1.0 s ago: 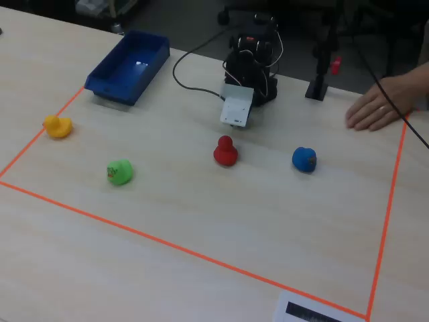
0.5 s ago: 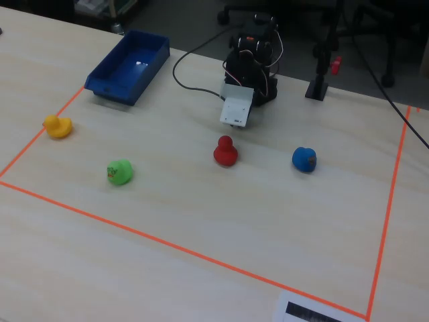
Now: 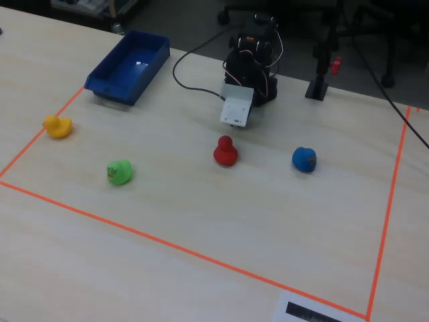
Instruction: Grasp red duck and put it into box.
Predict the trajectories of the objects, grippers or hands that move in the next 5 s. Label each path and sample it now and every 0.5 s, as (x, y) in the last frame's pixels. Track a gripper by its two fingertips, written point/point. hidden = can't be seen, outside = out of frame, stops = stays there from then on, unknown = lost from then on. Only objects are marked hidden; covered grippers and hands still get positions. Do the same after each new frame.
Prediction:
gripper: (235, 128)/(236, 128) (235, 128)/(236, 128) (235, 128)/(236, 128) (234, 128)/(236, 128) (235, 129)/(240, 130) (234, 129)/(234, 129) (224, 126)/(239, 129) (219, 138)/(235, 142) (215, 146)/(231, 150) (216, 145)/(229, 149) (215, 145)/(225, 148)

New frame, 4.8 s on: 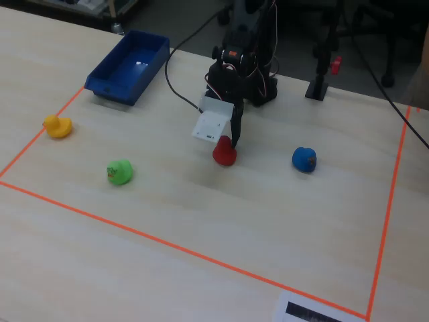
red duck: (225, 152) (214, 148) (165, 111) (149, 51) (118, 50) (127, 65) (134, 74) stops
gripper: (214, 146)/(228, 151) (209, 143)/(213, 145) (163, 105)/(166, 107) (153, 45)/(152, 47) (122, 47)/(121, 49) (122, 59)/(120, 62) (121, 56)/(116, 62) (139, 67)/(139, 67) (227, 115)/(227, 115) (233, 128)/(233, 128) (231, 127)/(231, 127)

